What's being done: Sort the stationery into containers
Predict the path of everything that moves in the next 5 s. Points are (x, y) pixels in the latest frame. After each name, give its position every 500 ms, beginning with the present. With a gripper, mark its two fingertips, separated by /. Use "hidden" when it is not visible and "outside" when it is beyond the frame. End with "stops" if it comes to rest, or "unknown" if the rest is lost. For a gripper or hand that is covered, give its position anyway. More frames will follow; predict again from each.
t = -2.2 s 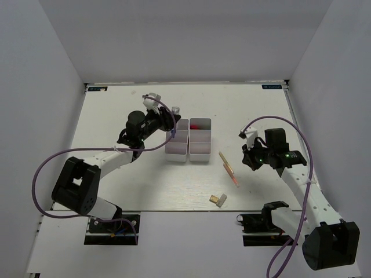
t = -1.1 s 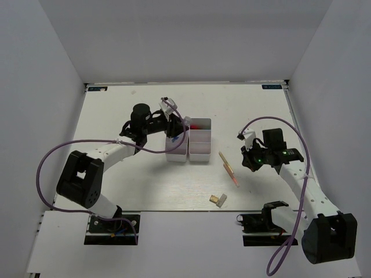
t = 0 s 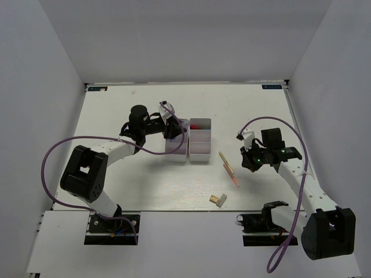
clear bottle with blue cap: (181, 129) (181, 129) (180, 129) (180, 132) (180, 137) stops
robot's left gripper: (184, 124)/(187, 130) (184, 123)/(186, 128) (184, 124)/(186, 129) (183, 127)/(185, 132) (181, 124)/(186, 135) (182, 114)/(183, 115) (142, 163)/(158, 170) (139, 171)/(155, 178) stops
robot's right gripper: (242, 165)/(242, 165) (242, 165)/(242, 165) (242, 166)/(242, 166) (242, 166)/(242, 166) (242, 167)/(242, 167) (237, 164)/(237, 164) (225, 155)/(228, 154) (223, 155)/(227, 153) (221, 158)/(226, 155) (225, 155)/(228, 153) (228, 154)/(228, 154)

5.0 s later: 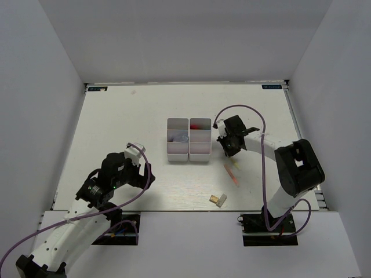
yellow highlighter: (232, 160) (232, 150) (206, 131) (195, 131) (195, 133) (200, 137) (200, 139) stops
robot's right gripper: (228, 154)/(228, 154) (227, 144)/(227, 144) (198, 124)/(198, 124) (187, 127)/(187, 127) (187, 129)/(187, 129) (195, 138)/(194, 132) (201, 131)/(201, 131) (230, 157)/(235, 153) (228, 167)/(232, 163) (226, 170)/(231, 166) (227, 167)/(227, 167)

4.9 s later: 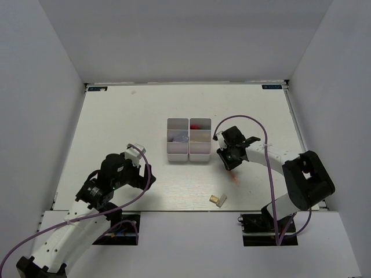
orange highlighter: (232, 174) (233, 172) (217, 152) (195, 133) (196, 134) (200, 139) stops
robot's right gripper: (227, 168)/(229, 167) (228, 169)/(228, 169) (213, 144)/(213, 144) (186, 129)/(186, 129) (186, 132)/(186, 132) (193, 139)/(191, 131) (196, 133)/(196, 133) (227, 196)/(221, 186) (233, 204)/(225, 195) (228, 200)/(221, 192) (224, 202)/(221, 199)

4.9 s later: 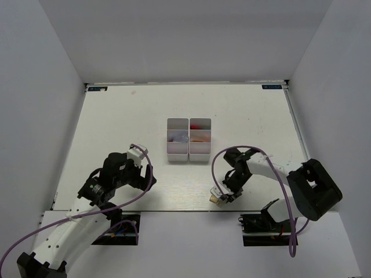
grey eraser: (222, 200) hidden hidden hidden hidden hidden (201, 153) (201, 153) (201, 153) hidden hidden
robot's left gripper: (141, 171)/(156, 180) (141, 171)/(156, 180) (141, 171)/(156, 180) (141, 171)/(156, 180) (141, 171)/(156, 180) (148, 176)/(149, 177) (142, 173)/(154, 179) stops
robot's right gripper: (225, 202)/(221, 197) (228, 196)/(227, 194) (218, 163)/(217, 161) (206, 145)/(206, 143) (204, 152)/(205, 141) (205, 159)/(206, 152) (216, 198)/(218, 187) (212, 201)/(215, 190) (212, 197)/(213, 190) (214, 190)/(214, 186) (201, 157)/(201, 154)

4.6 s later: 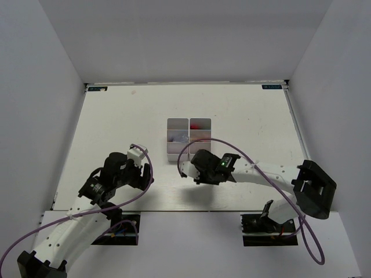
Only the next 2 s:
robot's right gripper: (210, 179)/(211, 176) (201, 154)/(201, 151) (199, 152)/(201, 144) (201, 147)/(210, 130) (235, 118)/(254, 111)

